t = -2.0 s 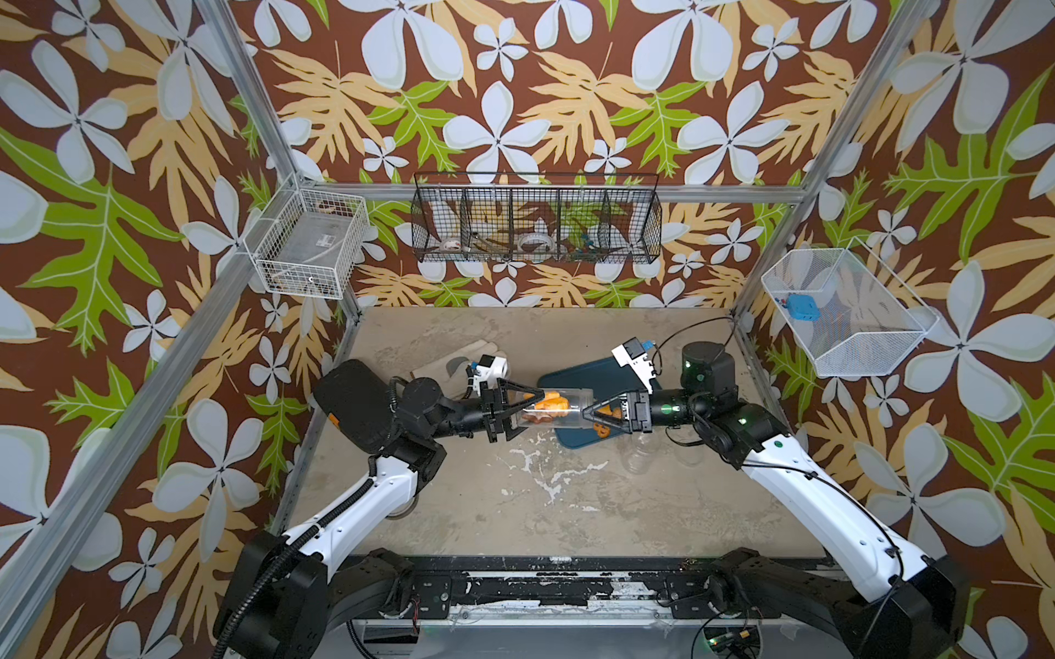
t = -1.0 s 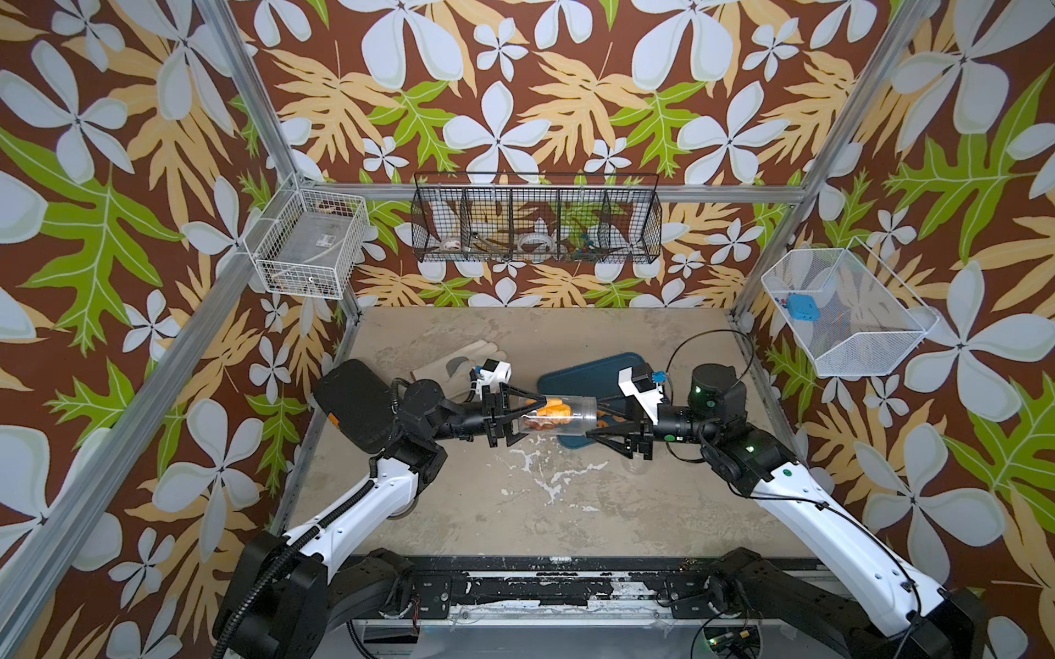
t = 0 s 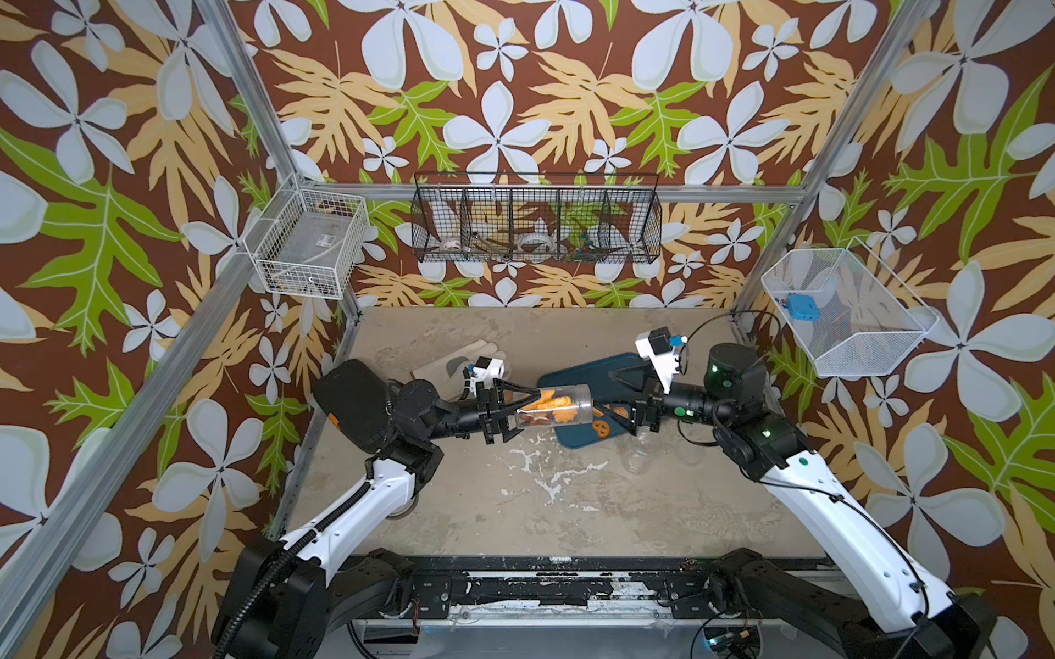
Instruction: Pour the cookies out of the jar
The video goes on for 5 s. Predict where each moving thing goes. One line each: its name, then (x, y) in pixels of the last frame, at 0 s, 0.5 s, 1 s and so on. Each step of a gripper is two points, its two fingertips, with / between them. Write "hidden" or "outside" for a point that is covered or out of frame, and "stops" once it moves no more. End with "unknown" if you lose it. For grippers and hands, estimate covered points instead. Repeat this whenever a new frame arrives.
robot's right gripper: (594, 402)/(609, 376) (575, 399)/(581, 405) (577, 402)/(580, 407) (582, 399)/(584, 398) (582, 391)/(585, 383) (573, 397)/(573, 397) (580, 393)/(579, 392) (578, 397)/(578, 397) stops

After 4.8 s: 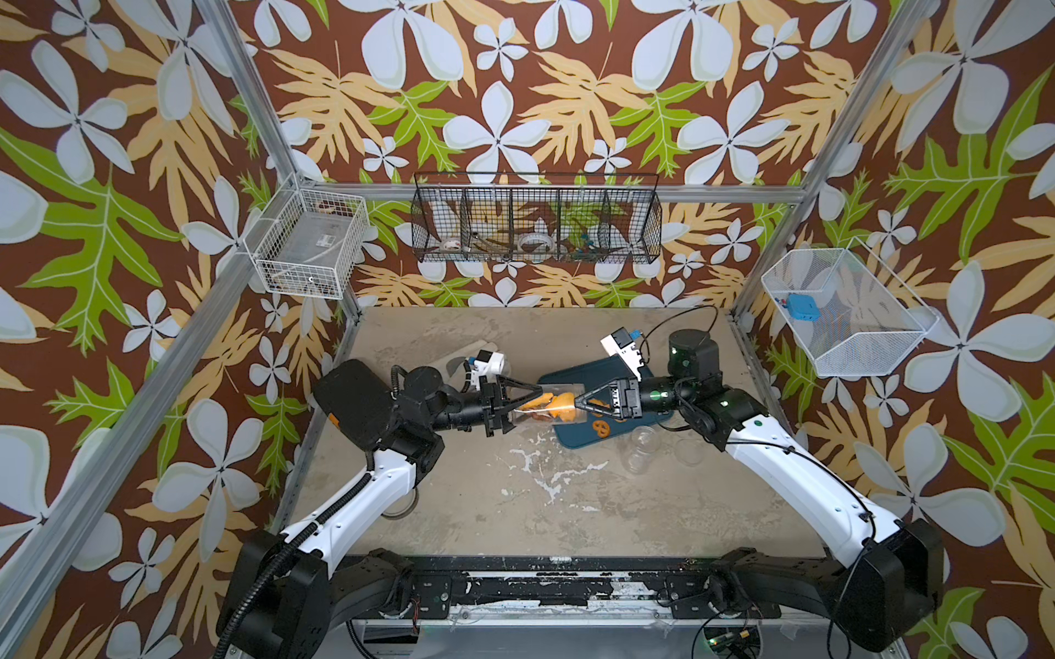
robot's right gripper: (575, 403)/(577, 401) (578, 409)/(579, 401) (586, 422)/(587, 398) (581, 416)/(585, 385) (573, 419)/(572, 395) (576, 409)/(577, 393) (583, 399)/(589, 369) (598, 381)/(602, 388) (583, 393)/(582, 402) (578, 408)/(577, 415) (577, 409)/(577, 416)

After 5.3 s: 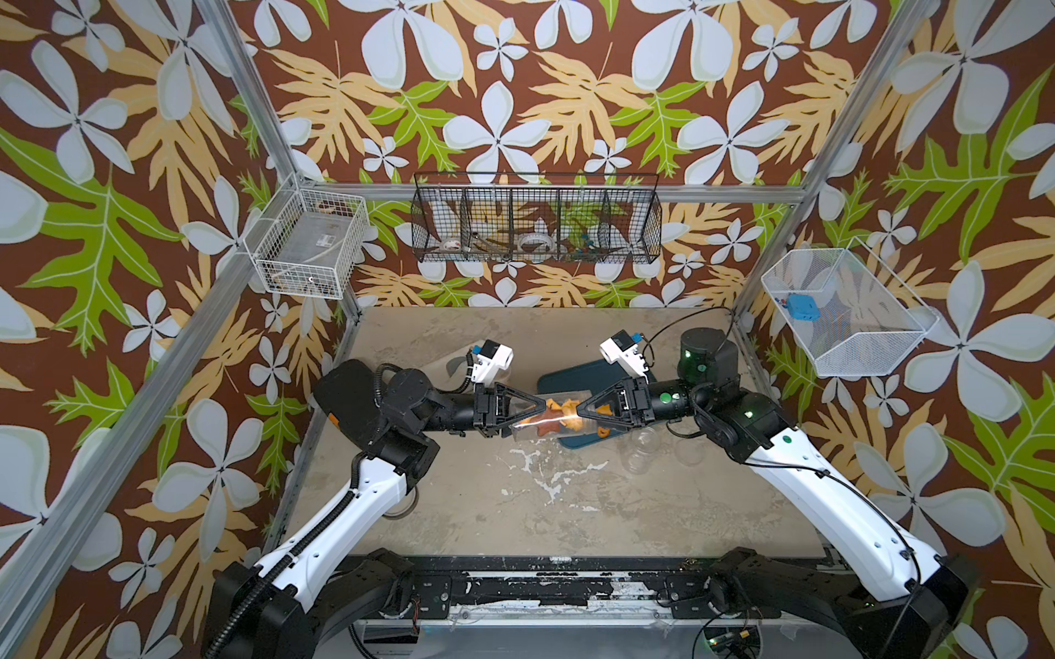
robot's right gripper: (578, 410)/(578, 416) (584, 408)/(582, 415) (580, 413)/(578, 419) (581, 414)/(580, 418) (586, 414)/(584, 408) (587, 414)/(587, 403) (594, 408)/(598, 387) (583, 406)/(584, 410) (579, 409)/(579, 413) (578, 418)/(578, 421) (580, 414)/(579, 411)

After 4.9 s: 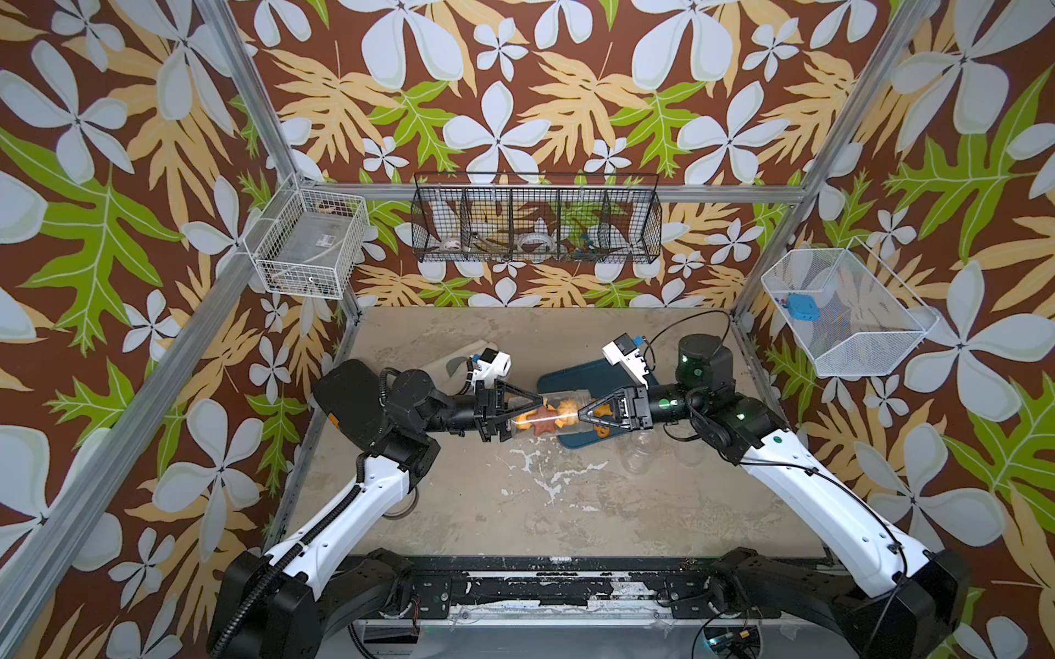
robot's right gripper: (580, 414)/(579, 413) (582, 423)/(582, 399) (589, 432)/(591, 398) (598, 431)/(610, 385) (602, 388)/(609, 397) (592, 387)/(591, 413) (578, 398)/(578, 423) (580, 395)/(578, 417) (581, 400)/(580, 412) (582, 410)/(582, 405) (598, 396)/(604, 383)

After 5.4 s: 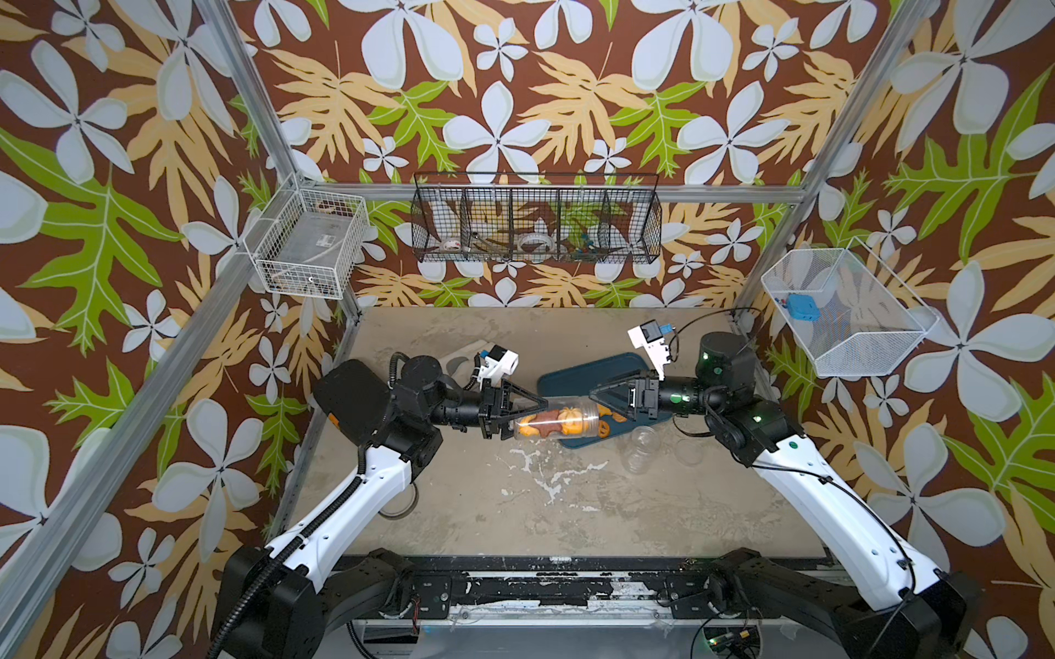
clear plastic jar: (556, 418) (556, 412) (557, 411) (557, 416) (550, 426) (545, 422) (537, 423) (529, 436) (526, 444) (527, 440) (531, 429)
clear jar lid: (593, 417) (594, 410) (596, 408) (593, 410) (569, 399) (564, 397) (564, 397) (564, 397) (564, 397) (584, 405) (636, 423)
orange cookies: (554, 423) (554, 416) (556, 416) (554, 421) (549, 431) (544, 426) (537, 427) (530, 438) (527, 445) (529, 443) (532, 433)
robot's left gripper: (545, 419)/(546, 406) (546, 413)/(548, 400) (547, 409)/(548, 398) (548, 416)/(548, 403) (543, 433)/(543, 416) (542, 418)/(544, 403) (527, 424)/(526, 416) (519, 436)/(517, 428) stops
robot's right gripper: (590, 393)/(598, 385) (583, 411)/(582, 411) (586, 407)/(586, 404) (592, 425)/(596, 400) (597, 414)/(604, 387) (596, 380)/(616, 366) (556, 379)/(584, 379) (548, 388)/(579, 380) (544, 389)/(572, 380) (548, 387)/(570, 380) (601, 372)/(626, 370)

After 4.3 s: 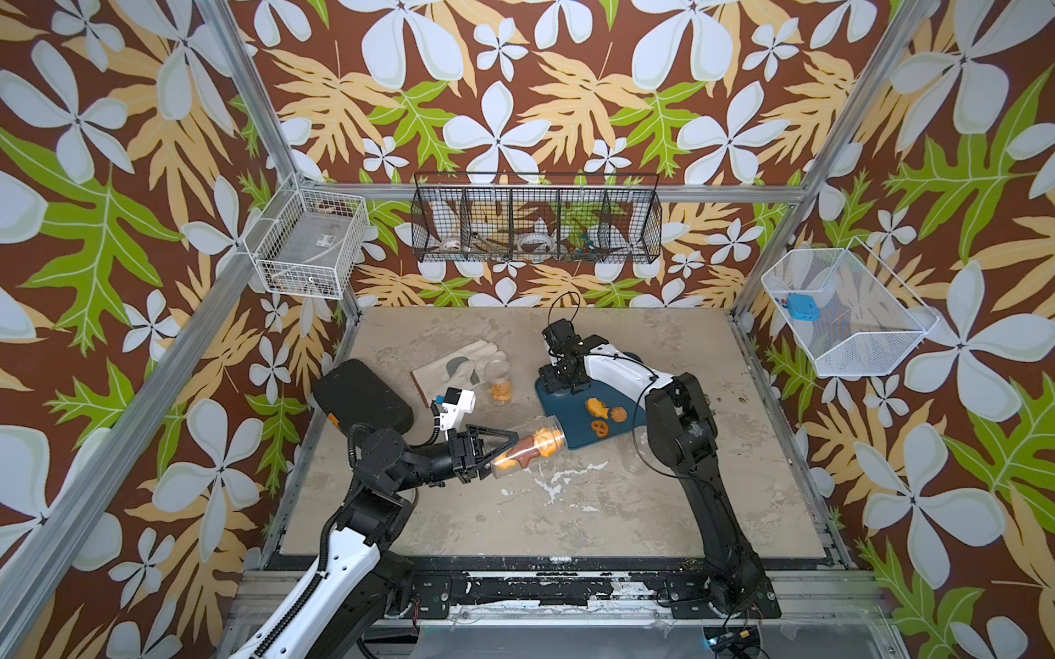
clear plastic jar: (526, 445) (530, 434) (533, 422) (546, 415) (552, 415) (556, 417) (562, 416) (565, 413) (566, 402) stops
clear jar lid: (564, 397) (615, 416) (667, 434) (678, 455) (675, 472) (670, 492) stops
orange cookies: (527, 446) (530, 437) (533, 427) (544, 419) (550, 418) (555, 421) (561, 422) (566, 419) (570, 410) (576, 416) (582, 422)
robot's left gripper: (517, 446)/(516, 437) (516, 443)/(517, 434) (521, 429)/(527, 417) (535, 417)/(545, 406) (540, 417)/(550, 406) (546, 419)/(557, 408) (549, 418)/(562, 406) (548, 417)/(563, 405) (552, 400)/(568, 390) (553, 396)/(573, 391) (556, 400)/(578, 397)
robot's right gripper: (546, 386)/(569, 379) (560, 372)/(584, 367) (661, 416)/(690, 420) (670, 453)/(699, 459) (671, 467)/(701, 476) (665, 464)/(701, 479) (672, 433)/(708, 446) (669, 432)/(704, 446) (665, 430)/(700, 444) (659, 429)/(693, 441) (656, 428)/(690, 439)

